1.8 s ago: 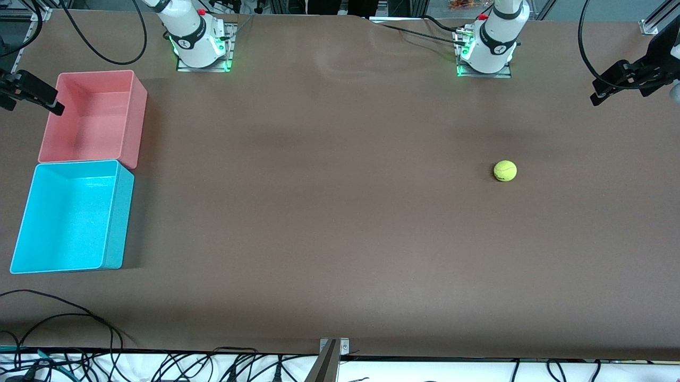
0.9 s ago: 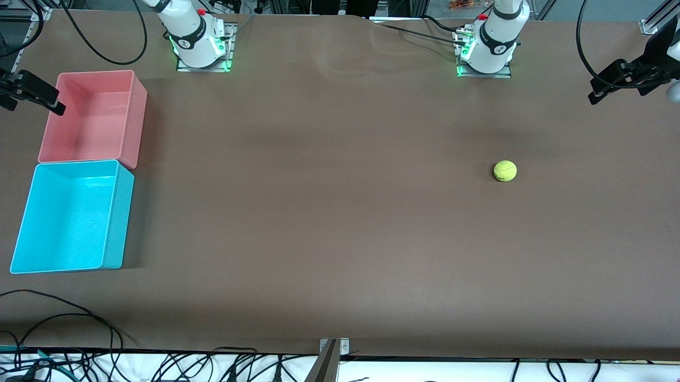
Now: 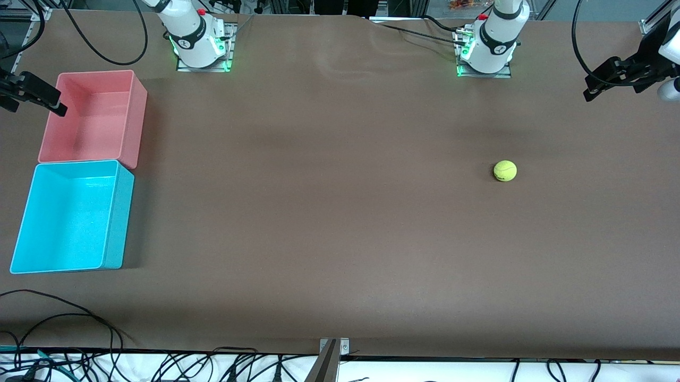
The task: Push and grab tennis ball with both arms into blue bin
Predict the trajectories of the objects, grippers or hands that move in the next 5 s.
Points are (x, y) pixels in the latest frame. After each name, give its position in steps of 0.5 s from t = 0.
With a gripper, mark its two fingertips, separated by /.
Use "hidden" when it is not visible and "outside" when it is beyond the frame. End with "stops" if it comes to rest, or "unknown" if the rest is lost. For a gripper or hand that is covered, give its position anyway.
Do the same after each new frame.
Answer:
robot's left gripper: (587, 96)/(632, 89) (586, 96)/(631, 89) (586, 95)/(631, 88) (586, 95)/(631, 88) (586, 95)/(631, 88) (586, 95)/(631, 88) (582, 96)/(626, 89) (567, 115)/(609, 108) (561, 133)/(601, 128) (542, 150)/(578, 146) (530, 160)/(563, 156)
robot's right gripper: (18, 108)/(62, 112) (16, 108)/(61, 112) (14, 106)/(59, 111) (3, 103)/(47, 108) outside/(30, 99) outside/(37, 100) outside/(37, 108) outside/(40, 109) stops

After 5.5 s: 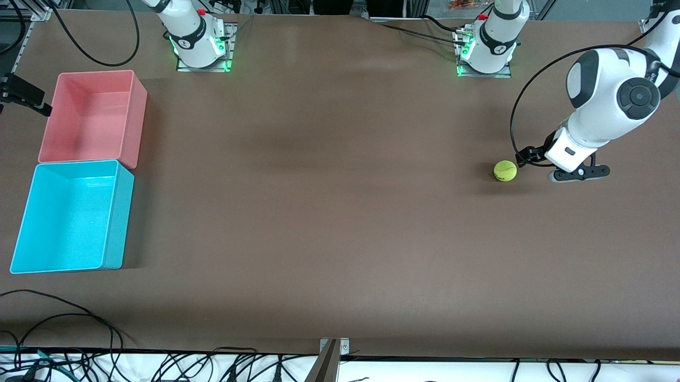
yellow tennis ball: (505, 171) (505, 171) (505, 171) (505, 171) (505, 171) (505, 171) (505, 171) (486, 175) (430, 187) (361, 203) (296, 213)
robot's left gripper: (520, 163)/(551, 160) (511, 161)/(531, 159) (521, 160)/(522, 160) (531, 159)/(531, 160) (526, 170)/(526, 170) (527, 176)/(528, 176) (523, 174)/(524, 174) (510, 172)/(510, 172) (455, 170)/(455, 170) (463, 172)/(463, 173) (465, 172)/(465, 173)
robot's right gripper: (2, 110)/(48, 112) (10, 112)/(56, 112) (24, 117)/(69, 119) (13, 108)/(58, 112) (17, 109)/(61, 111) (18, 109)/(63, 111) (19, 109)/(63, 111) (19, 109)/(63, 111) (19, 109)/(63, 111) (21, 110)/(65, 112) (32, 138)/(75, 140)

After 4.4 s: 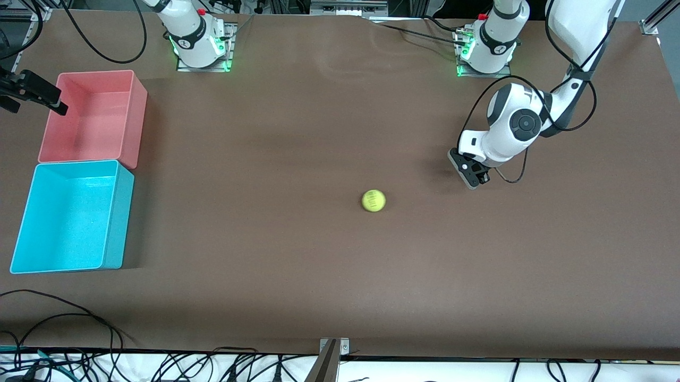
yellow tennis ball: (373, 201) (307, 212) (254, 216) (210, 216) (171, 213) (145, 208) (142, 204) (147, 205) (149, 206) (148, 205) (122, 195)
robot's left gripper: (463, 172)/(463, 173) (464, 172)/(464, 173) (465, 173)/(465, 173) (465, 173)/(465, 173) (465, 172)/(465, 173) (465, 172)/(466, 173) (466, 172)/(466, 173) (465, 165)/(474, 179) (464, 160)/(480, 183) (488, 169)/(508, 194) (542, 143)/(572, 171)
robot's right gripper: (19, 109)/(64, 111) (29, 133)/(72, 135) (57, 173)/(98, 172) (92, 218)/(130, 216) (126, 219)/(159, 217) (117, 206)/(150, 207) (118, 206)/(150, 208) (125, 205)/(156, 209) (136, 207)/(165, 210) (140, 207)/(161, 209) (108, 195)/(132, 198)

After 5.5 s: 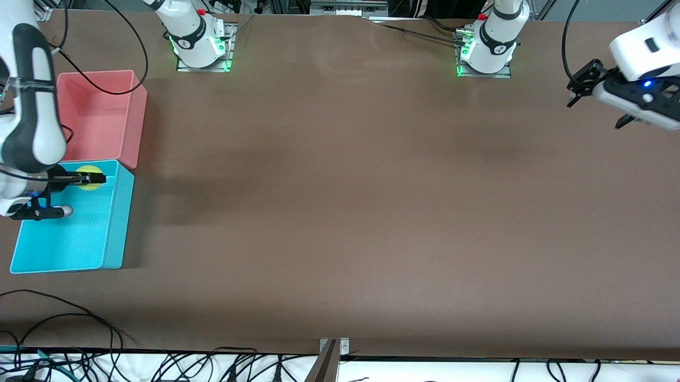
yellow tennis ball: (89, 177) (97, 180) (103, 183) stops
robot's left gripper: (573, 103)/(616, 123) (586, 86)/(636, 86) (606, 96)/(649, 90) (597, 96)/(641, 91) stops
robot's right gripper: (83, 180)/(104, 179) (95, 185)/(111, 181) (102, 186)/(117, 182) (96, 187)/(115, 182) (66, 202)/(90, 195) (29, 201)/(63, 196) outside/(28, 161) (7, 133)/(46, 139) (37, 119)/(74, 126) (44, 113)/(84, 119) (42, 122)/(82, 130)

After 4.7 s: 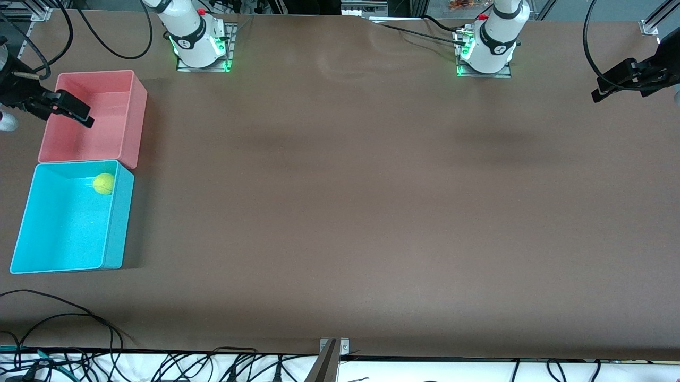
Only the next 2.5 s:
robot's right gripper: (49, 117)/(89, 124) (37, 122)/(76, 131) (30, 122)/(70, 132) (22, 124)/(61, 135) (38, 129)/(78, 139) (39, 124)/(78, 136)

